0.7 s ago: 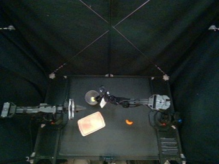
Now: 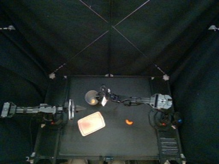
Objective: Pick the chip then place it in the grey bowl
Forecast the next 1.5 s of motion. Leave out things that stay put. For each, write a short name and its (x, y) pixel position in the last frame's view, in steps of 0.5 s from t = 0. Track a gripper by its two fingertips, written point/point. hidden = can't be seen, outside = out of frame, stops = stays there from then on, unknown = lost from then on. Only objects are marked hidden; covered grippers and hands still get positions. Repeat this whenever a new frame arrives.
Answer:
right gripper: (95, 98)/(96, 95) (110, 112)/(110, 109) (121, 113)/(121, 110) (124, 113)/(124, 111)

